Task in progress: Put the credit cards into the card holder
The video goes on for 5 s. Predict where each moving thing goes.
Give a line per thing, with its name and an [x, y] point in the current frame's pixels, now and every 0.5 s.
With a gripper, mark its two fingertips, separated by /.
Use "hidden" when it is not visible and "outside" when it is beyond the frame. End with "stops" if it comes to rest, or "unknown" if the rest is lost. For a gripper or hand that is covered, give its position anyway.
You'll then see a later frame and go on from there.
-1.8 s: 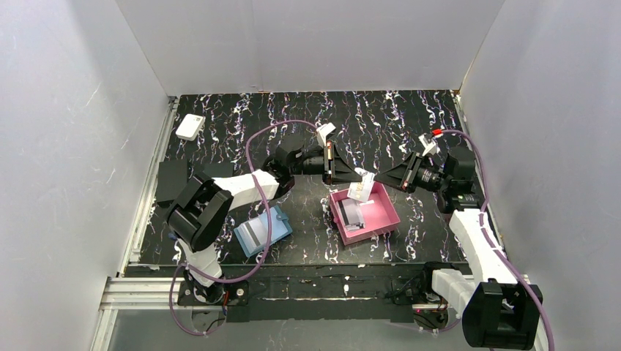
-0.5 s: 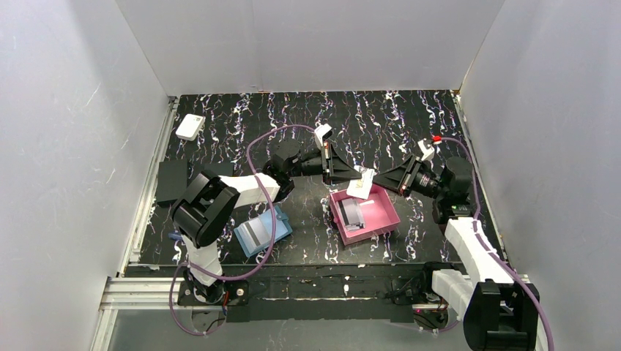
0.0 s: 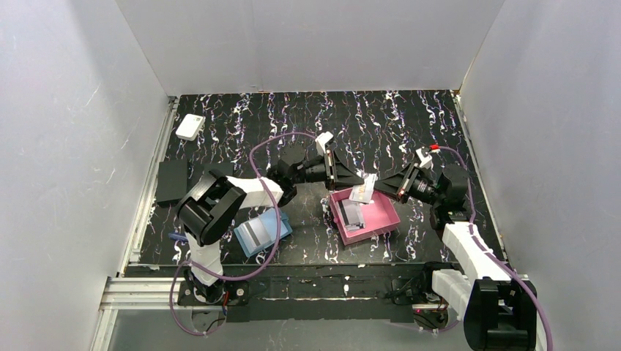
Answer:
white credit card with black stripe: [363, 189] [357, 208] [362, 208] [346, 199] [322, 194] [294, 197] [263, 208] [256, 221] [258, 227] [259, 231] [259, 234]
robot's left gripper: [363, 183]/[363, 183] [352, 202]/[357, 197] [342, 204]/[351, 199] [334, 196]/[346, 193] [300, 194]/[308, 189] [297, 192]/[297, 192] [256, 207]/[256, 207] [260, 221]/[260, 221] [261, 228]/[261, 228] [261, 231]/[261, 231] [262, 234]/[262, 234]
robot's right gripper: [370, 183]/[370, 183] [369, 204]/[369, 204] [370, 202]/[370, 202] [365, 188]/[365, 188] [322, 179]/[322, 179] [303, 185]/[302, 185] [297, 196]/[302, 197] [275, 227]/[276, 227] [274, 223]/[274, 223] stops

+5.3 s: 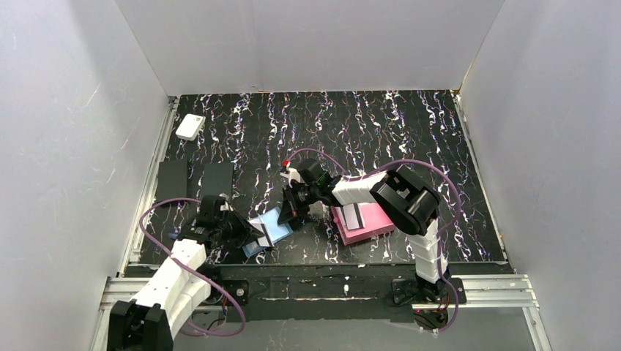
robot's left gripper: [263, 235]/[263, 235] [262, 234]/[262, 234] [260, 232]/[260, 232] [264, 230]/[264, 230] [264, 226]/[264, 226] [266, 225]/[266, 225] [262, 226]/[263, 224] [262, 225]/[262, 225] [260, 222]/[260, 222] [258, 225]/[258, 225] [263, 227]/[263, 227]

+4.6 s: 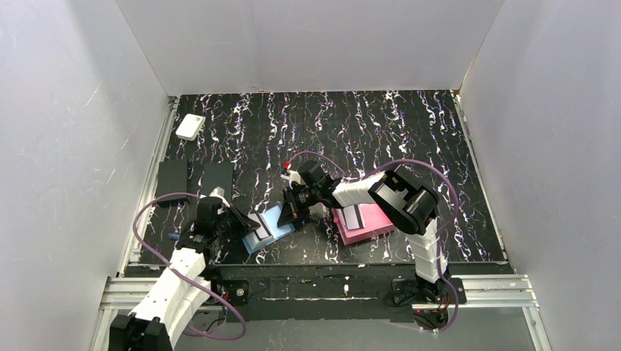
blue card holder: [267, 229] [267, 229] [266, 229] [260, 233] [256, 236] [254, 236] [253, 237] [253, 237] [253, 236] [256, 234] [271, 226]
robot's left gripper: [259, 225]/[259, 225] [263, 227]/[263, 227] [266, 226]/[266, 226] [266, 225]/[267, 225] [258, 229]/[267, 222] [247, 234]/[266, 218] [243, 239]/[263, 223] [253, 231]/[269, 216] [262, 226]/[278, 211] [241, 215]/[263, 200] [234, 225]/[257, 211]
robot's right gripper: [278, 224]/[278, 224] [278, 224]/[278, 224] [278, 224]/[278, 224] [278, 224]/[278, 224] [280, 224]/[280, 224] [281, 225]/[281, 225] [281, 225]/[281, 225] [281, 226]/[281, 226] [280, 226]/[280, 226] [280, 216]/[287, 211] [274, 218]/[278, 214]

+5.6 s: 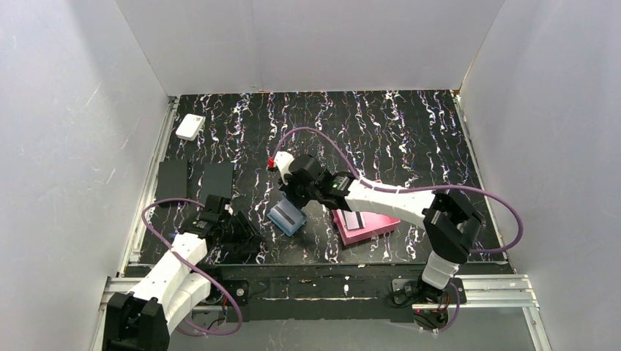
blue card holder: [287, 216] [288, 221] [287, 220] [284, 220] [281, 221] [282, 220] [282, 220] [281, 220] [284, 217] [277, 216] [265, 225]
robot's left gripper: [258, 248]/[266, 241] [257, 244]/[265, 236] [254, 237]/[263, 230] [255, 237]/[265, 228] [257, 228]/[270, 212] [265, 221]/[275, 208] [269, 215]/[280, 206] [275, 213]/[280, 208] [275, 215]/[278, 212] [276, 216]/[279, 212] [248, 199]/[269, 186]
robot's right gripper: [288, 197]/[288, 197] [272, 223]/[275, 220] [275, 228]/[284, 216] [288, 224]/[297, 206] [287, 235]/[293, 216] [286, 229]/[292, 216] [286, 229]/[291, 217] [284, 230]/[291, 217] [282, 240]/[293, 218] [294, 226]/[300, 217] [277, 227]/[282, 220]

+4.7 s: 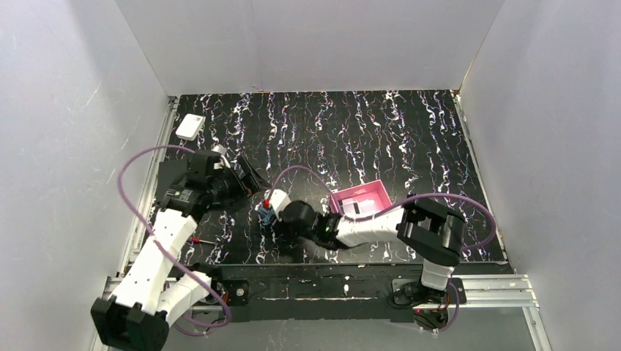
blue card holder: [273, 215] [264, 228] [268, 230] [272, 229] stops
robot's left gripper: [251, 201]/[270, 187] [244, 215]/[256, 209] [259, 230]/[263, 227] [267, 221]/[270, 219] [271, 219]/[273, 218] stops
robot's right gripper: [278, 226]/[284, 219] [268, 239]/[272, 238] [271, 238]/[276, 238] [273, 234]/[285, 231] [285, 229]/[304, 217] [283, 207]/[290, 201] [281, 209]/[287, 203] [284, 209]/[284, 209] [280, 215]/[280, 215] stops

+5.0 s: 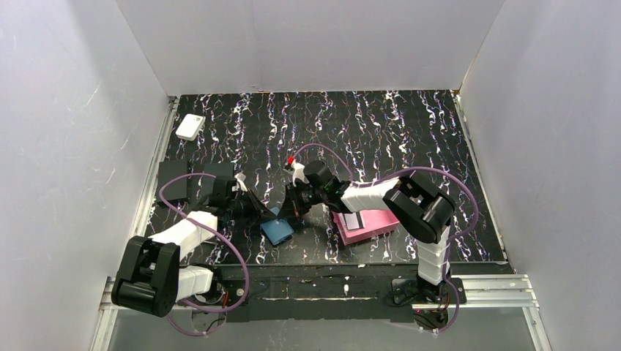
robot's right gripper: [278, 217]/[278, 217] [273, 220]/[278, 217] [273, 226]/[279, 222] [280, 223]/[288, 217] [283, 214]/[293, 208] [275, 213]/[283, 207] [282, 215]/[285, 212] [282, 213]/[285, 211] [282, 213]/[282, 213] [284, 214]/[284, 214] [281, 219]/[281, 219]

